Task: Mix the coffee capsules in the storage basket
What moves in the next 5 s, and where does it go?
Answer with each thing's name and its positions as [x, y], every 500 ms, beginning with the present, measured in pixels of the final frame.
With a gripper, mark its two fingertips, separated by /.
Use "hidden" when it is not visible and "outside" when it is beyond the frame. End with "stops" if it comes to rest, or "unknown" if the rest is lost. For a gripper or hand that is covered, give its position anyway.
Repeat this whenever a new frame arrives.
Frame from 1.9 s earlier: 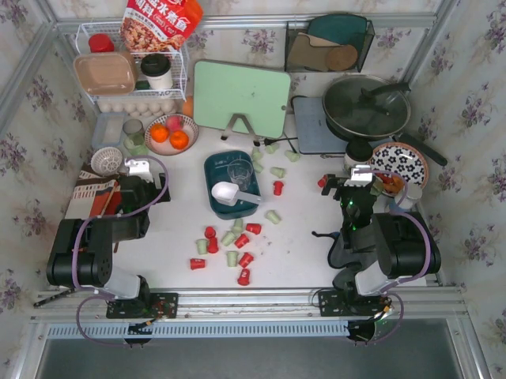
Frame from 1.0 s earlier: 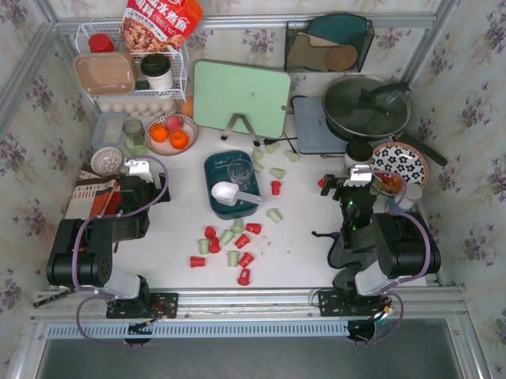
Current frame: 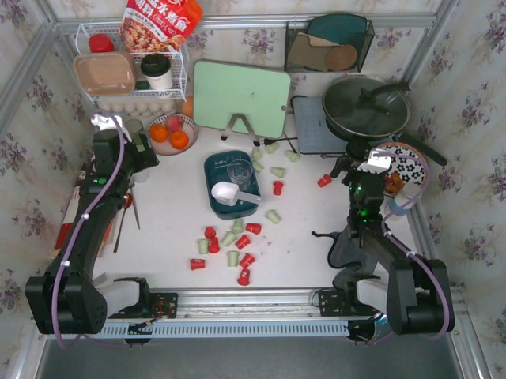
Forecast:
clear drinking glass: [240, 174] [240, 174] [240, 174] [240, 174] [240, 174] [237, 172] [227, 163] [199, 169] [163, 189] [143, 198] [141, 197]
robot's left gripper: [126, 159]/[154, 152] [135, 197]/[160, 183] [182, 175]/[209, 172] [215, 160]/[236, 159] [226, 168]/[232, 168] [228, 171]/[228, 171] [218, 160]/[218, 160] [162, 170]/[162, 170] [129, 212]/[129, 212] [131, 204]/[131, 204] [123, 205]/[131, 193]
robot's right gripper: [340, 156]/[368, 162] [338, 159]/[365, 165] [334, 160]/[361, 166] [332, 160]/[359, 165] [331, 160]/[357, 165] [330, 160]/[356, 165] [330, 161]/[356, 166] [330, 162]/[356, 167] [329, 163]/[355, 168] [328, 163]/[354, 167] [324, 163]/[349, 167]

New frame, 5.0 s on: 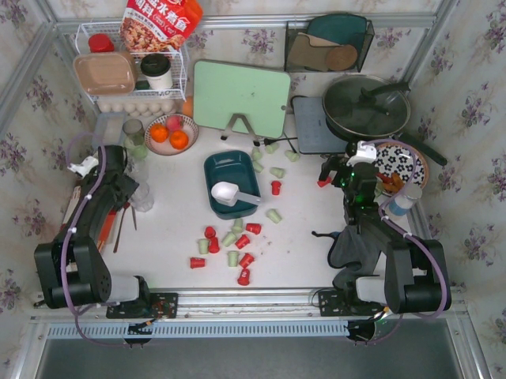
white plastic scoop: [232, 194] [232, 194] [232, 194] [232, 194] [232, 194] [231, 193] [232, 188] [250, 170] [284, 149] hidden hidden
robot's left gripper: [122, 204]/[131, 192] [122, 195]/[142, 180] [142, 205]/[166, 193] [146, 205]/[169, 196] stops
robot's right gripper: [323, 163]/[349, 167] [302, 165]/[328, 161] [273, 176]/[297, 164] [243, 182]/[262, 166] [237, 197]/[250, 182] [240, 199]/[248, 190] [241, 194]/[243, 191] [249, 178]/[254, 174] [322, 171]/[330, 171] [364, 190]/[370, 195] [357, 226]/[361, 233]

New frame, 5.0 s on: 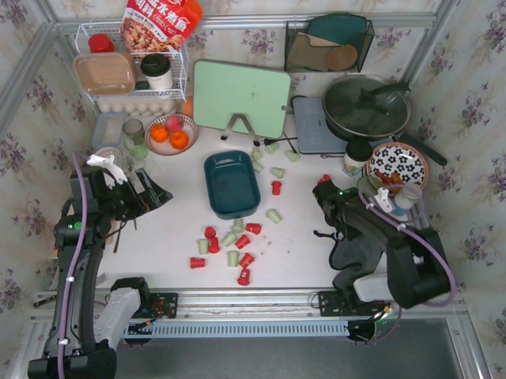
teal storage basket: [232, 185] [232, 185] [232, 185] [232, 185] [232, 185] [232, 184] [227, 179] [217, 169] [217, 164] stops
robot's left gripper: [149, 205]/[171, 195] [150, 205]/[172, 195] [150, 205]/[172, 194] [156, 208]/[181, 201] [191, 201]/[216, 198] [207, 197]/[217, 196] [203, 188]/[203, 188] [198, 174]/[198, 174] [187, 167]/[198, 167] [163, 168]/[183, 165] [138, 197]/[165, 196]
robot's right gripper: [357, 227]/[361, 233] [361, 224]/[372, 248] [355, 195]/[378, 215] [318, 182]/[343, 188] [314, 178]/[339, 182] [312, 177]/[338, 180] [312, 178]/[337, 181] [308, 181]/[333, 183] [301, 184]/[325, 185] [280, 191]/[298, 186] [272, 206]/[285, 200]

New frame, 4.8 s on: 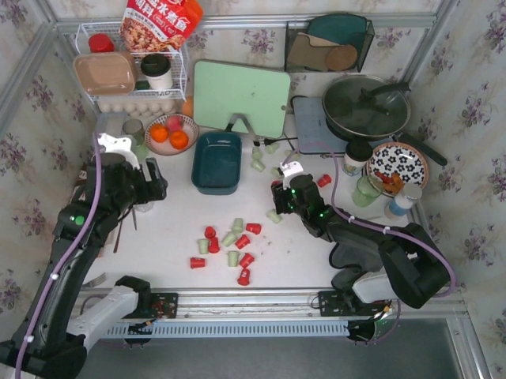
green coffee capsule: [274, 216] hidden hidden hidden hidden hidden hidden [229, 181] stops
robot's left gripper: [141, 185]/[167, 182] [136, 199]/[162, 197] [137, 199]/[162, 197] [138, 200]/[163, 198] [140, 200]/[165, 198] [140, 202]/[165, 201] [140, 203]/[165, 202] [141, 204]/[166, 202] [152, 217]/[175, 213] [172, 247]/[196, 246] [186, 254]/[210, 256]
robot's right gripper: [274, 198]/[288, 192] [268, 215]/[280, 210] [270, 218]/[277, 214] [270, 218]/[277, 215] [265, 202]/[273, 198] [232, 168]/[239, 165] [223, 174]/[232, 170] [228, 171]/[242, 165] [268, 194]/[284, 188] [280, 197]/[303, 191] [285, 193]/[312, 189]

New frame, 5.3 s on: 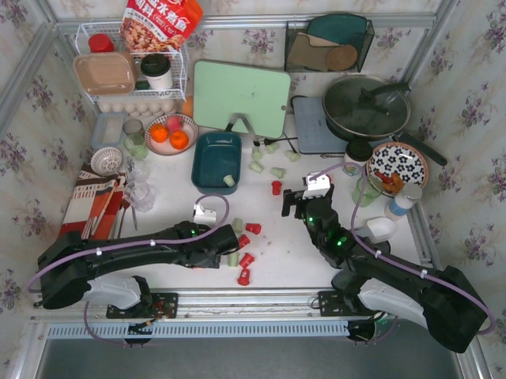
red coffee capsule: [198, 263] hidden hidden hidden hidden hidden [225, 185] stops
robot's left gripper: [188, 259]/[211, 261] [191, 263]/[206, 265] [199, 254]/[212, 254] [198, 202]/[211, 202] [220, 174]/[231, 174] [217, 177]/[235, 176] [203, 180]/[221, 177] [184, 191]/[204, 188] [162, 196]/[184, 193] [140, 209]/[164, 207] [140, 218]/[163, 220]
robot's right gripper: [285, 194]/[312, 190] [284, 194]/[311, 190] [284, 195]/[311, 190] [283, 196]/[309, 191] [281, 197]/[307, 192] [262, 207]/[281, 199] [247, 217]/[261, 208] [248, 226]/[260, 216] [250, 228]/[263, 217] [257, 228]/[269, 220] [252, 217]/[263, 211]

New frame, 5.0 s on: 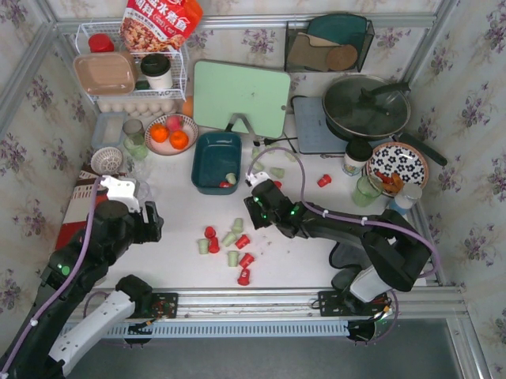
robot's left gripper: [139, 218]/[163, 220] [146, 219]/[169, 222] [149, 220]/[171, 223] [150, 220]/[172, 223] [157, 222]/[179, 225] [143, 230]/[173, 225] [184, 241]/[203, 241] [196, 248]/[208, 249] [200, 249]/[206, 250] [193, 214]/[200, 214] [214, 164]/[220, 165]
robot's right gripper: [252, 217]/[264, 211] [215, 172]/[227, 167] [210, 177]/[226, 171] [218, 175]/[236, 168] [263, 194]/[283, 186] [292, 193]/[322, 186] [302, 190]/[333, 187] stops

